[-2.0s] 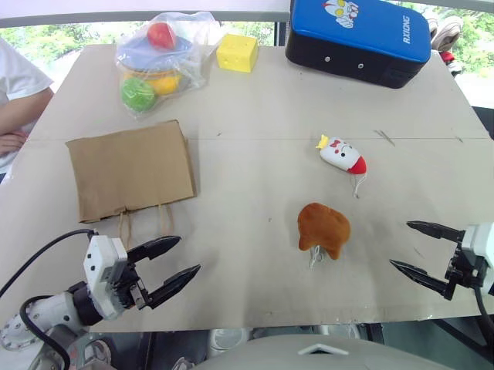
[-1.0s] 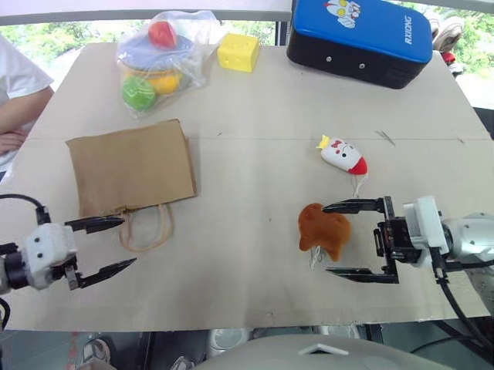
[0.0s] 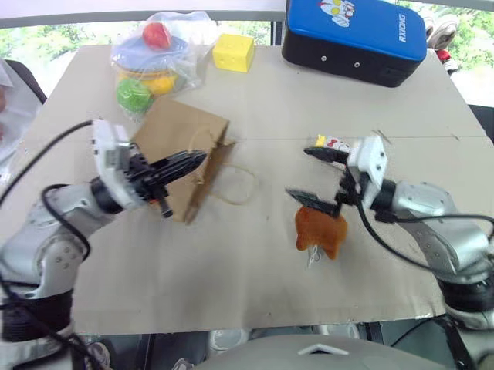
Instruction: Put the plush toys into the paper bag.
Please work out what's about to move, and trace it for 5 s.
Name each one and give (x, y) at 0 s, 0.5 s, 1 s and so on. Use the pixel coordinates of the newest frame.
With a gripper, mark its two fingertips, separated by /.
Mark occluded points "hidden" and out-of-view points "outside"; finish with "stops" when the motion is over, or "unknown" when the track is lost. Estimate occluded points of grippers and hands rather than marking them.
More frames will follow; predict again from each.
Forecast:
brown paper bag: (179, 158) (212, 164) (217, 168) (210, 166) (201, 164) (200, 164) (199, 164) (196, 165) (189, 166) (199, 208) (212, 187)
brown plush toy: (323, 230) (323, 230) (323, 230) (323, 230) (323, 230) (323, 229) (322, 229) (303, 183) (242, 160) hidden hidden
left gripper: (205, 152)/(207, 155) (244, 136)/(246, 139) (247, 132)/(249, 135) (236, 106)/(239, 109) (207, 75)/(211, 79) (210, 87)/(213, 91) (213, 100)/(216, 103) (216, 106)/(219, 109) (215, 91)/(218, 95) (227, 109)/(230, 112) (236, 99)/(238, 103)
right gripper: (303, 150)/(285, 190) (253, 163)/(251, 168) (215, 177)/(215, 182) (202, 188)/(201, 193) (198, 190)/(197, 194) (244, 199)/(242, 204) (290, 208)/(286, 214) (299, 172)/(296, 175) (239, 150)/(237, 153) (211, 171)/(210, 176) (225, 153)/(220, 165)

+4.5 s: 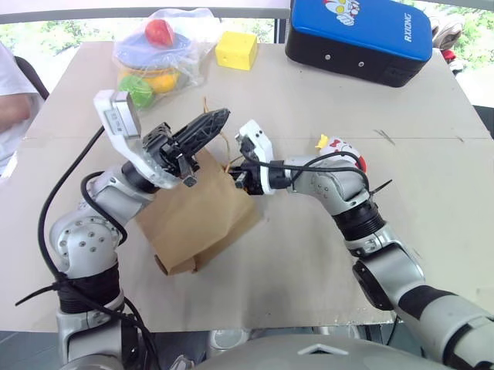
brown paper bag: (199, 208) (212, 187) (226, 165) (234, 158) (234, 159) (231, 157) (222, 154) (225, 156) (214, 166) (214, 171) (218, 170)
white and red plush toy: (341, 155) (341, 155) (341, 155) (341, 155) (341, 151) (342, 140) (361, 79) (274, 139) (247, 160) (252, 175) (259, 176)
left gripper: (227, 109)/(230, 112) (236, 99)/(238, 103) (244, 90)/(247, 94) (250, 98)/(252, 102) (251, 100)/(253, 103) (242, 87)/(244, 91) (222, 72)/(225, 76) (228, 78)/(230, 82) (241, 87)/(243, 91) (235, 92)/(239, 96) (234, 92)/(236, 96)
right gripper: (211, 171)/(210, 176) (225, 153)/(220, 165) (238, 136)/(230, 154) (279, 118)/(260, 141) (321, 113)/(300, 137) (338, 131)/(332, 145) (367, 89)/(364, 99) (281, 126)/(283, 136) (237, 146)/(244, 160) (255, 135)/(269, 163) (309, 146)/(299, 166)

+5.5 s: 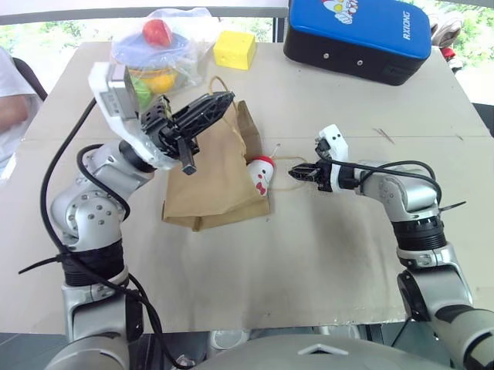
brown paper bag: (216, 170) (216, 170) (215, 168) (237, 148) (278, 122) (269, 137) (276, 152) (281, 151) (286, 150) (284, 146) (290, 142)
brown plush toy: hidden hidden hidden hidden (271, 150) (273, 156) hidden hidden (286, 173) hidden hidden
white and red plush toy: (259, 176) (259, 175) (257, 173) (254, 152) (260, 130) (265, 134) (272, 141) (277, 143) (282, 145) (276, 139) (281, 134)
left gripper: (232, 92)/(235, 96) (225, 92)/(228, 96) (226, 90)/(229, 94) (200, 49)/(203, 53) (195, 42)/(198, 45) (208, 46)/(210, 50) (228, 82)/(229, 85) (232, 126)/(237, 142) (235, 170)/(245, 200) (245, 167)/(257, 195) (255, 157)/(274, 181)
right gripper: (289, 170)/(288, 173) (316, 152)/(297, 166) (296, 156)/(291, 161) (310, 105)/(308, 110) (326, 72)/(323, 77) (318, 73)/(315, 78) (294, 127)/(292, 131) (306, 168)/(305, 173) (319, 209)/(317, 216) (276, 194)/(275, 200) (259, 191)/(259, 196)

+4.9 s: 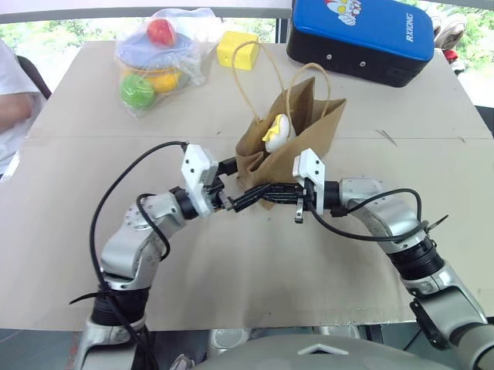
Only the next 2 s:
brown paper bag: (288, 143) (293, 141) (273, 151) (259, 161) (253, 164)
left gripper: (252, 156)/(272, 184) (261, 158)/(274, 168) (231, 154)/(241, 162) (200, 150)/(219, 172) (187, 170)/(205, 194)
right gripper: (257, 189)/(257, 194) (280, 195)/(276, 206) (342, 181)/(326, 219) (364, 174)/(345, 215) (374, 173)/(356, 214)

